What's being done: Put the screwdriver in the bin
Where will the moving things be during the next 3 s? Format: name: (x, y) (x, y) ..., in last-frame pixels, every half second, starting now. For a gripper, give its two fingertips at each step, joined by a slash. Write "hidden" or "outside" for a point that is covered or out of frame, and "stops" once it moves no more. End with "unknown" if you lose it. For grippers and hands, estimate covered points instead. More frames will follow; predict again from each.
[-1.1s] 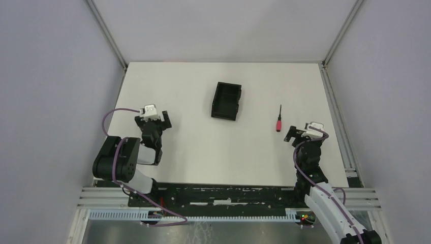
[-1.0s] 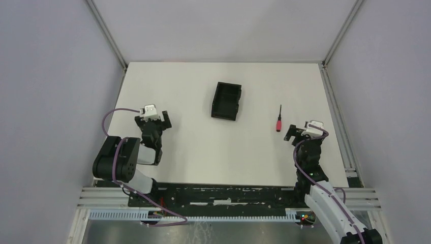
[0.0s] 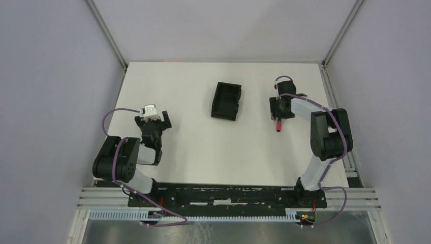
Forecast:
red-handled screwdriver: (279, 119) (279, 107) (265, 91) (226, 93) (226, 104) stops
right gripper: (273, 118)/(284, 117) (277, 105)/(282, 105) (263, 91)/(267, 90) (224, 93)/(228, 92) (223, 101)/(232, 100) (243, 97)/(266, 97) (269, 131)/(294, 130)

